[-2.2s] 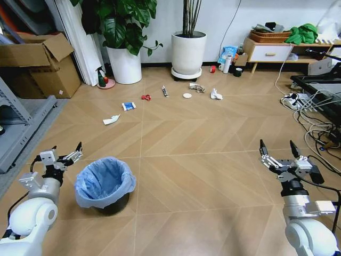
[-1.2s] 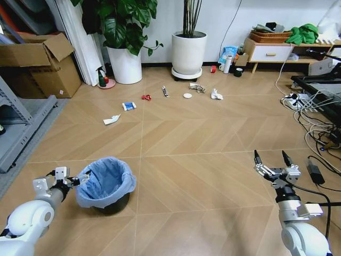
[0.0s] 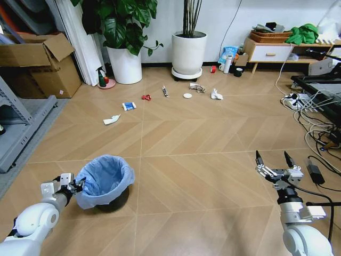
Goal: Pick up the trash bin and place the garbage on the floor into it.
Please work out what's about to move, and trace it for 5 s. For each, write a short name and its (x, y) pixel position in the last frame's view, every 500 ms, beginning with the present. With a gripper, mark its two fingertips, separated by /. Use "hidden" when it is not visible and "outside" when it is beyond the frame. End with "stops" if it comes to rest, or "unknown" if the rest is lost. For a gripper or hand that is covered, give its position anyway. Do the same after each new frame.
trash bin with blue liner: (105, 183) (109, 186) (97, 157) (94, 151) (97, 155) (98, 157) stops
light blue face mask: (111, 120) (111, 120) (111, 120) (116, 121) (125, 125) (135, 134) (142, 148) (150, 161) (160, 176) (170, 197) (172, 211)
blue and white wrapper: (129, 106) (129, 106) (129, 106) (133, 107) (142, 110) (152, 118) (160, 129) (168, 140) (179, 151) (188, 167) (191, 177)
crushed red can: (146, 98) (146, 98) (146, 98) (150, 98) (159, 101) (168, 107) (177, 117) (186, 126) (197, 135) (207, 148) (210, 156)
robot's left gripper: (82, 180)/(85, 179) (86, 177)/(87, 177) (64, 143)/(65, 143) (66, 149)/(66, 149) (70, 153)/(70, 153) (71, 155)/(71, 154) stops
robot's right gripper: (283, 153)/(259, 153) (286, 155)/(261, 155) (291, 159)/(265, 158) (291, 159)/(266, 159) (293, 160)/(267, 159) (293, 159)/(267, 159) (293, 159)/(267, 159) (293, 159)/(267, 158) (293, 158)/(267, 157) stops

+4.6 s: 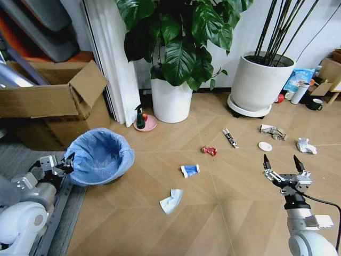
trash bin with blue liner: (99, 156) (99, 159) (99, 162) (99, 163) (99, 163) (99, 162) (99, 161) (99, 161) (101, 163) (108, 167) (116, 172)
light blue face mask: (172, 202) (172, 213) (172, 225) (172, 225) (172, 225) (170, 222) (170, 220) (170, 219) (171, 212) (167, 187) (153, 153)
blue and white wrapper: (190, 171) (191, 179) (192, 188) stops
crushed red can: (209, 151) (210, 158) (212, 164) (212, 164) (212, 164) (212, 164) (212, 164) (212, 164) (212, 164) (212, 164) hidden
robot's left gripper: (72, 154)/(73, 154) (73, 155)/(73, 155) (72, 160)/(73, 160) (72, 161)/(73, 161) (72, 160)/(72, 160) (71, 159)/(71, 159) (71, 159)/(72, 159) (71, 158)/(72, 158) (73, 159)/(73, 159) (82, 163)/(83, 163) (102, 167)/(102, 167)
robot's right gripper: (292, 156)/(267, 156) (290, 156)/(265, 157) (244, 161)/(226, 170) (198, 188)/(187, 202) (182, 209)/(172, 222) (180, 215)/(170, 228) (177, 214)/(168, 226) (175, 216)/(170, 222) (172, 216)/(172, 216) (176, 184)/(176, 184) (171, 135)/(171, 135)

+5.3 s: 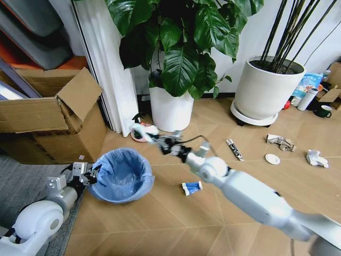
trash bin with blue liner: (121, 175) (119, 173) (117, 172) (116, 170) (116, 170) (117, 171) (122, 174) stops
light blue face mask: (144, 132) (125, 151) (123, 164) (129, 174) (137, 176) (142, 171) (137, 166) (138, 172) (131, 180) (118, 185) (118, 184)
robot's left gripper: (99, 166)/(100, 166) (95, 164)/(96, 164) (93, 163)/(94, 163) (92, 162)/(92, 162) (91, 162)/(92, 162) (96, 164)/(96, 164) (99, 165)/(99, 165) (98, 164)/(98, 164) stops
robot's right gripper: (144, 134)/(144, 134) (116, 157)/(116, 157) (130, 155)/(125, 164) (139, 157)/(130, 174) (151, 152)/(142, 169) (155, 150)/(145, 165) (148, 146)/(138, 160) (154, 149)/(144, 164) (166, 148)/(157, 163) (200, 160)/(187, 169) (219, 177)/(209, 189)

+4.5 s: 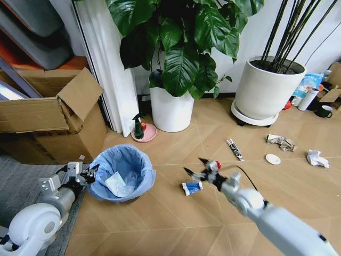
trash bin with blue liner: (121, 173) (121, 172) (120, 171) (119, 171) (118, 171) (118, 171) (121, 174) (127, 181) (125, 178) (125, 177) (125, 174)
light blue face mask: (118, 185) (118, 184) (117, 183) (116, 182) (116, 182) (116, 182) (119, 185) (124, 191) (123, 189) (121, 188) (121, 186)
blue and white wrapper: (192, 188) (192, 188) (192, 188) (192, 188) (192, 188) (193, 188) (174, 167) (143, 132) (121, 175) (129, 192) (129, 189)
robot's left gripper: (97, 166)/(97, 166) (95, 165)/(96, 165) (94, 164)/(95, 164) (94, 164)/(94, 164) (93, 163)/(93, 163) (93, 164)/(93, 164) (99, 172)/(99, 172) (105, 171)/(105, 171) (103, 168)/(104, 168) (103, 167)/(103, 167) (101, 166)/(101, 166)
robot's right gripper: (200, 160)/(187, 169) (219, 177)/(209, 189) (212, 176)/(206, 190) (198, 178)/(193, 191) (199, 182)/(197, 188) (199, 187)/(199, 187) (195, 156)/(195, 156) (151, 135)/(151, 135) (131, 154)/(130, 159) (161, 131)/(153, 140) (240, 128)/(225, 134)

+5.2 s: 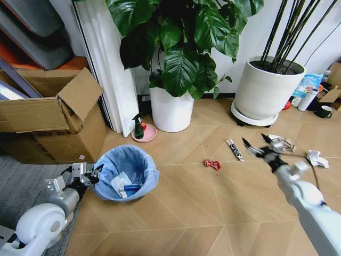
crushed red can: (212, 164) (212, 164) (213, 166) (216, 178) (220, 191) (225, 207) stops
robot's right gripper: (262, 136)/(246, 140) (281, 176)/(263, 175) (277, 177)/(260, 176) (272, 175)/(255, 174) (267, 175)/(250, 175) (252, 178)/(237, 183) (245, 202)/(234, 214) (244, 198)/(234, 209) (235, 196)/(226, 207) (230, 200)/(225, 205) (228, 204)/(227, 205)

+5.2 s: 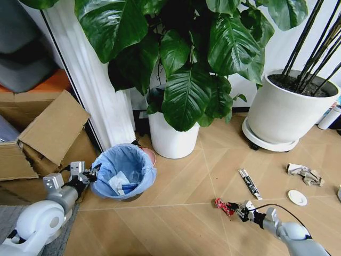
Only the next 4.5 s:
trash bin with blue liner: (124, 172) (127, 181) (131, 180) (136, 180) (140, 179) (136, 177) stops
light blue face mask: (120, 183) (123, 191) (127, 190) (131, 189) (135, 188) stops
blue and white wrapper: (127, 188) (130, 196) (134, 196) (137, 195) (141, 195) stops
crushed red can: (225, 206) (227, 188) (201, 186) (175, 185) (149, 183) stops
robot's left gripper: (99, 165)/(99, 165) (105, 172)/(105, 172) (120, 176)/(120, 176) (120, 169)/(121, 169) (119, 167)/(120, 167) (115, 166)/(115, 166) stops
robot's right gripper: (228, 205)/(227, 206) (231, 186)/(231, 187) (187, 151)/(187, 153) (154, 158)/(154, 159) (155, 160)/(153, 170) (202, 149)/(193, 161) (241, 156)/(227, 164) (263, 164)/(247, 169) (274, 168)/(257, 171) (275, 170)/(257, 172)

